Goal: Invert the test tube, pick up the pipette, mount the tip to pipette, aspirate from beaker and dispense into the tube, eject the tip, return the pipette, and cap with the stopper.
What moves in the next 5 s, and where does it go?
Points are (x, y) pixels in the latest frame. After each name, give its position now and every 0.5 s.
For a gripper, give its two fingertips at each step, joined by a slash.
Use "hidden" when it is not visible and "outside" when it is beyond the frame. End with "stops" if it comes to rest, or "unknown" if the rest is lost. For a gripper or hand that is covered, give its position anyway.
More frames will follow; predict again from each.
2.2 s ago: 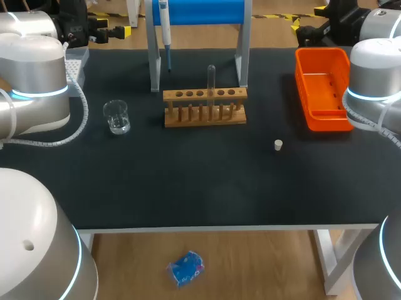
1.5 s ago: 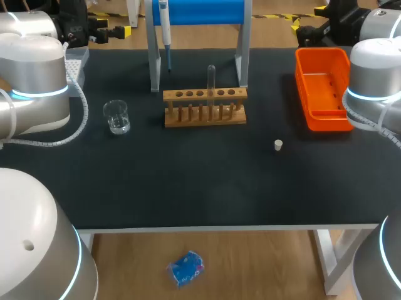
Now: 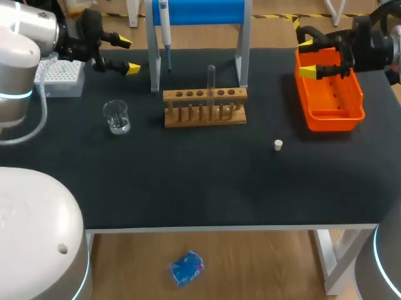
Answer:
robot's left gripper: (132, 45)/(139, 66) (134, 41)/(140, 60) (145, 50)/(151, 71) (147, 50)/(154, 71) stops
robot's right gripper: (297, 71)/(295, 51) (291, 80)/(289, 59) (265, 93)/(261, 69) (261, 92)/(257, 68) (237, 94)/(232, 71) (216, 91)/(211, 69) (207, 87)/(203, 73) (204, 84)/(203, 79) (205, 82)/(204, 77) (205, 81)/(204, 76) (206, 75)/(205, 71)

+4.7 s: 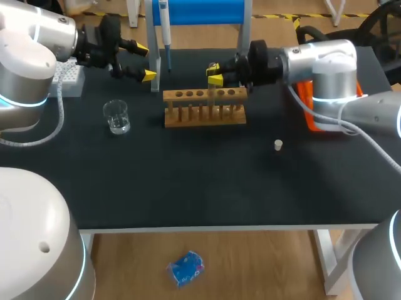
clear glass test tube: (212, 88) (212, 82) (212, 76) (217, 74) (221, 76) (223, 74) (226, 72) (225, 70) (217, 72) (207, 74) (202, 73)
robot's left gripper: (148, 53)/(155, 74) (148, 53)/(155, 74) (148, 53)/(155, 74) (148, 53)/(155, 74) (154, 39)/(159, 68) (158, 36)/(162, 69) (159, 41)/(159, 75) (167, 47)/(163, 77) (173, 59)/(168, 82) (196, 67)/(192, 89) (207, 68)/(202, 89)
robot's right gripper: (206, 79)/(205, 74) (206, 72)/(204, 67) (206, 65)/(204, 60) (211, 53)/(209, 49) (216, 50)/(214, 50) (214, 47)/(212, 49) (215, 44)/(213, 48) (213, 46)/(212, 51) (205, 49)/(205, 54) (196, 51)/(196, 56) (190, 50)/(190, 55)

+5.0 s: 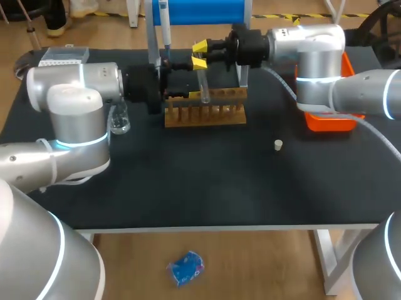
clear glass test tube: (202, 73) (199, 72) (197, 70) (196, 69) (189, 65) (179, 61) (181, 55) (182, 50) (187, 47) (206, 54) (211, 56)
robot's left gripper: (207, 68)/(202, 89) (209, 71)/(205, 87) (209, 77)/(207, 88) (207, 79)/(206, 84) (196, 62)/(196, 69) (187, 54)/(187, 62) (183, 39)/(184, 48) (186, 38)/(187, 46) (199, 34)/(199, 41) (218, 41)/(218, 47) (220, 42)/(220, 48)
robot's right gripper: (190, 50)/(190, 55) (188, 50)/(188, 56) (187, 51)/(187, 57) (188, 48)/(187, 57) (200, 38)/(198, 56) (211, 44)/(205, 48) (215, 55)/(208, 45) (220, 65)/(213, 44) (235, 81)/(228, 56) (246, 93)/(242, 67) (241, 100)/(238, 78)

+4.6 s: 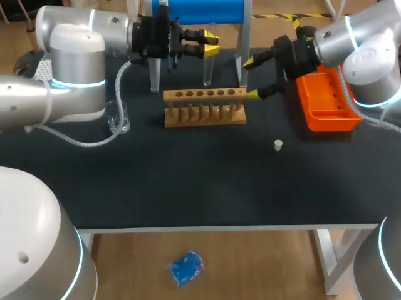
clear glass test tube: (209, 55) (211, 57) (213, 58) (212, 61) (211, 64) (211, 67) (211, 69) (211, 71) (211, 74) (211, 77) (211, 81)
robot's left gripper: (220, 41)/(220, 47) (219, 42)/(219, 48) (223, 44)/(223, 50) (222, 47)/(222, 52) (220, 51)/(220, 57) (219, 52)/(220, 58) (219, 54)/(220, 59) (219, 57)/(220, 63) (219, 62)/(220, 67) (219, 65)/(220, 70) (218, 70)/(219, 75)
robot's right gripper: (245, 96)/(242, 71) (242, 100)/(238, 79) stops

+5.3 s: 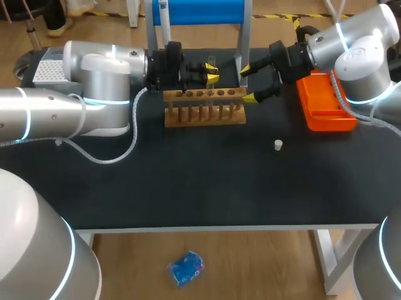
robot's left gripper: (218, 72)/(219, 76) (218, 73)/(218, 77) (206, 61)/(211, 80) (172, 51)/(183, 70) (152, 46)/(170, 63) (151, 48)/(170, 64) (122, 58)/(143, 72) (108, 63)/(129, 78) (90, 65)/(111, 78) (65, 73)/(85, 86) (62, 75)/(81, 87)
robot's right gripper: (242, 100)/(239, 78) (242, 100)/(239, 78) (242, 100)/(239, 78) (242, 100)/(239, 78) (242, 100)/(239, 78) (242, 100)/(239, 78) (242, 100)/(239, 78) (240, 99)/(237, 76) (245, 106)/(241, 84) (255, 125)/(247, 101) (259, 136)/(249, 112)

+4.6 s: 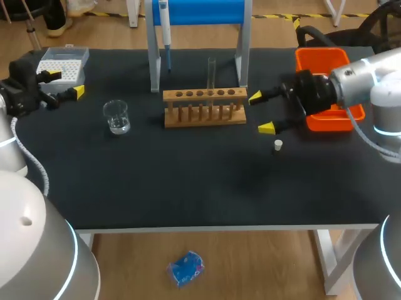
robot's left gripper: (62, 74)/(82, 87) (62, 75)/(81, 87) (54, 74)/(75, 86) (50, 77)/(71, 87) (49, 74)/(71, 84) (54, 68)/(73, 78) (54, 62)/(71, 70) (57, 61)/(67, 66) (59, 62)/(69, 67) (60, 63)/(67, 66) (62, 65)/(65, 67)
robot's right gripper: (256, 129)/(247, 105) (259, 136)/(249, 111) (259, 142)/(249, 119) (260, 147)/(250, 122) stops

